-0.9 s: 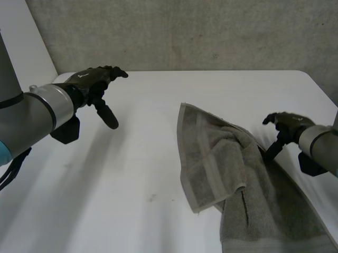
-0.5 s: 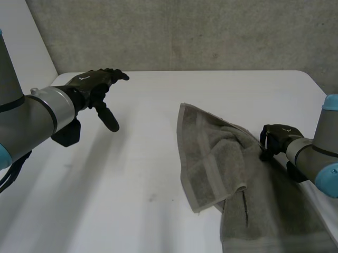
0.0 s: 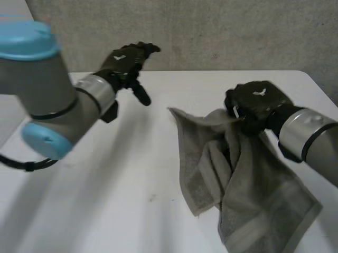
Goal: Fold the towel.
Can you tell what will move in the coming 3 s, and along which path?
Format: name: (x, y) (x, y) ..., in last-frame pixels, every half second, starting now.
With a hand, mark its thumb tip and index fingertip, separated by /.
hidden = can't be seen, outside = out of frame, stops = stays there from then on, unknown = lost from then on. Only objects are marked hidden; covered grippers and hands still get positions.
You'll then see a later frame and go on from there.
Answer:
gray towel: (243, 182) (242, 185) (241, 187) (238, 173) (220, 153) (187, 148) (155, 143)
left robot hand: (148, 103)/(160, 50) (157, 138)/(167, 94) (170, 168)/(177, 129) (179, 137)/(181, 101) (148, 82)/(150, 71) (107, 106)/(110, 96) (66, 130)/(70, 121)
right robot hand: (242, 128)/(234, 118) (244, 133)/(234, 121) (245, 137)/(234, 123) (246, 118)/(237, 104) (235, 114)/(227, 99) (224, 141)/(209, 112) (212, 167)/(192, 124)

